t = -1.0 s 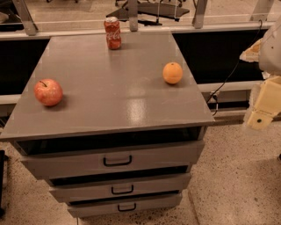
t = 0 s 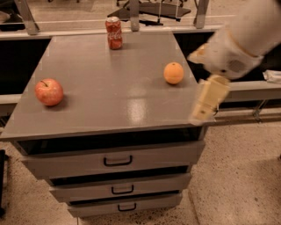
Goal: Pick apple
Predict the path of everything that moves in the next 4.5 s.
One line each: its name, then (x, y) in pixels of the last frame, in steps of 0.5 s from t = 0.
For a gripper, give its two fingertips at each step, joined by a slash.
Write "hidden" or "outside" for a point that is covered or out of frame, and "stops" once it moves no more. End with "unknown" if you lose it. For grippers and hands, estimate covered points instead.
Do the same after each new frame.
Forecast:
red apple: (48, 92) (48, 92) (48, 92) (48, 92) (48, 92) (48, 92) (48, 92) (48, 92) (47, 91) (52, 80)
robot gripper: (195, 122)/(188, 58) (166, 117)/(162, 58) (137, 112)/(137, 58) (110, 108)/(113, 59) (87, 104)/(92, 60) (67, 104)/(74, 64) (55, 108)/(62, 70) (46, 109)/(53, 76) (43, 103)/(47, 82) (48, 92)/(52, 72)

